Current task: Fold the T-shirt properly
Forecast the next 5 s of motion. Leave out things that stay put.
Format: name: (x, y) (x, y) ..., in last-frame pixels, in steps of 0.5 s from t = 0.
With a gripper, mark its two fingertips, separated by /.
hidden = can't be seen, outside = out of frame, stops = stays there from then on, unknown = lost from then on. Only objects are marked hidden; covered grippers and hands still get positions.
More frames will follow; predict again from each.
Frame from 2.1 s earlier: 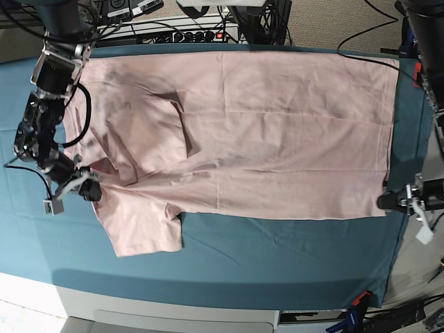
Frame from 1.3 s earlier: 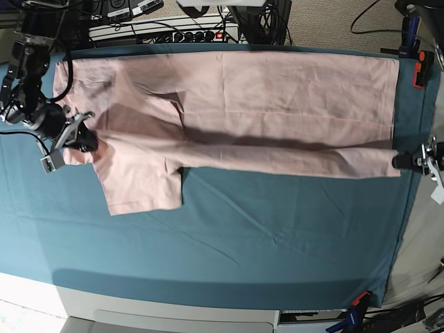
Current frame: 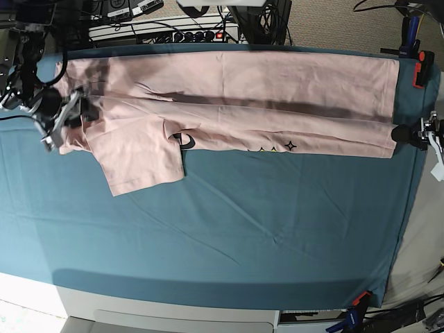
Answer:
robot's left gripper: (403, 142)/(394, 142) (399, 159)/(389, 154) (398, 159)/(389, 155) (398, 159)/(388, 155) (398, 159)/(388, 155) (398, 159)/(388, 155) (398, 159)/(388, 155) (402, 154)/(390, 150) (402, 126)/(391, 126) (383, 135)/(375, 139) (384, 132)/(376, 136)
robot's right gripper: (98, 110)/(84, 116) (107, 168)/(95, 165) (128, 168)/(128, 168) (121, 179)/(121, 179) (172, 97)/(171, 97) (175, 72)/(174, 72) (177, 65)/(177, 66) (172, 77)/(162, 87) (147, 118)/(134, 128) stops

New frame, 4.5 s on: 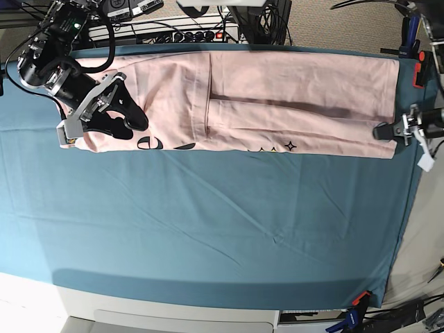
pink printed T-shirt: (226, 103) (226, 103) (226, 103) (226, 103) (226, 103) (209, 102) (188, 102) (176, 101) (171, 101) stops
robot's left gripper: (383, 135)/(375, 139) (384, 132)/(376, 136) (384, 132)/(377, 135) (383, 129)/(377, 131) (379, 125)/(378, 125) (316, 130)/(314, 128) (245, 108)/(244, 105) (192, 122)/(191, 119) (182, 116)/(180, 114) (171, 123)/(164, 110) (235, 129)/(235, 128)
robot's right gripper: (147, 118)/(134, 128) (146, 118)/(133, 127) (146, 118)/(133, 127) (146, 118)/(133, 127) (138, 114)/(123, 122) (106, 120)/(89, 125) (85, 120)/(68, 120) (79, 112)/(62, 111) stops

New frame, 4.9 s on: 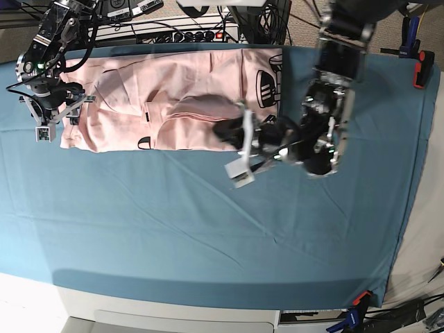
robot's left gripper: (216, 133)/(216, 132) (262, 141)/(261, 140) (246, 125)/(245, 124) (204, 96)/(204, 96) (165, 86)/(165, 85) (250, 130)/(250, 130) (232, 106)/(232, 105) (153, 55)/(153, 54) (165, 57)/(161, 43) (165, 60)/(160, 42) (167, 60)/(163, 46)
robot's right gripper: (79, 115)/(63, 114) (79, 115)/(63, 114) (82, 117)/(65, 116) (81, 117)/(65, 116) (82, 117)/(65, 116) (82, 117)/(65, 116) (82, 117)/(65, 117) (82, 117)/(65, 117) (55, 129)/(36, 122) (78, 128)/(73, 120) (91, 122)/(90, 120)

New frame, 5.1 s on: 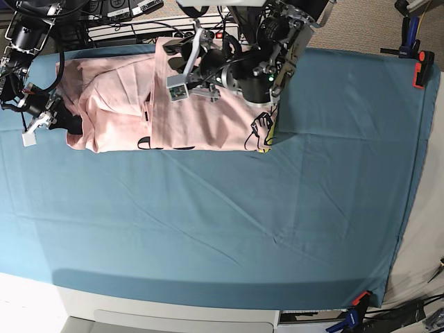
pink printed T-shirt: (173, 98) (181, 97) (198, 96) (211, 97) (219, 98) stops
robot's left gripper: (170, 62)/(166, 48) (221, 89)/(216, 79) (274, 94)/(268, 85) (289, 98)/(282, 90) (289, 98)/(282, 90) (289, 98)/(282, 90) (289, 98)/(282, 90) (290, 97)/(283, 89) (333, 87)/(317, 74) (321, 85)/(301, 74) (307, 64)/(289, 54)
robot's right gripper: (90, 121)/(89, 121) (103, 129)/(103, 129) (172, 112)/(171, 113) (220, 114)/(219, 114) (246, 129)/(245, 129) (252, 128)/(250, 129) (277, 110)/(265, 119) (245, 116)/(232, 129) (140, 151)/(118, 153) (174, 163)/(159, 159) (213, 153)/(199, 155)

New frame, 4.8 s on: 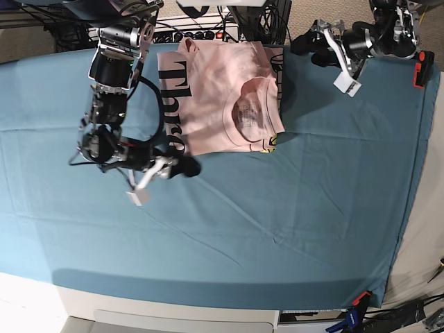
pink printed T-shirt: (221, 98) (220, 97) (219, 96) (221, 98) (225, 104) (228, 110) (228, 116) (229, 120) (234, 126) stops
robot's left gripper: (313, 64)/(294, 54) (285, 61)/(266, 50) (260, 63)/(241, 51) (258, 75)/(256, 74) (276, 104)/(274, 103) (266, 126)/(264, 124) (256, 147)/(254, 146) (260, 156)/(259, 155) (271, 165)/(269, 164) (304, 186)/(290, 174) (406, 178)/(392, 171)
robot's right gripper: (199, 163)/(186, 162) (203, 151)/(188, 153) (198, 149)/(185, 151) (198, 145)/(198, 145) (184, 125)/(184, 125) (186, 91)/(186, 91) (207, 93)/(207, 93) (207, 92)/(207, 92) (207, 91)/(207, 92) (177, 106)/(168, 109) (62, 109)/(51, 109)

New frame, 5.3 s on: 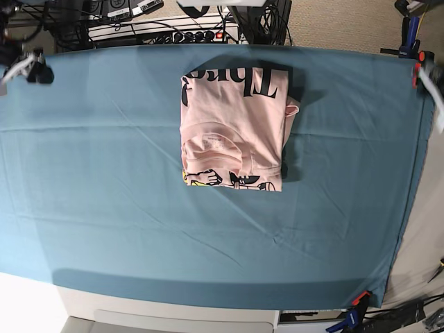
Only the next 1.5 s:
robot's left gripper: (432, 96)/(418, 91) outside outside (283, 11)/(275, 8)
robot's right gripper: (55, 72)/(45, 72) (96, 4)/(86, 2) (134, 12)/(124, 9) (170, 18)/(162, 16)

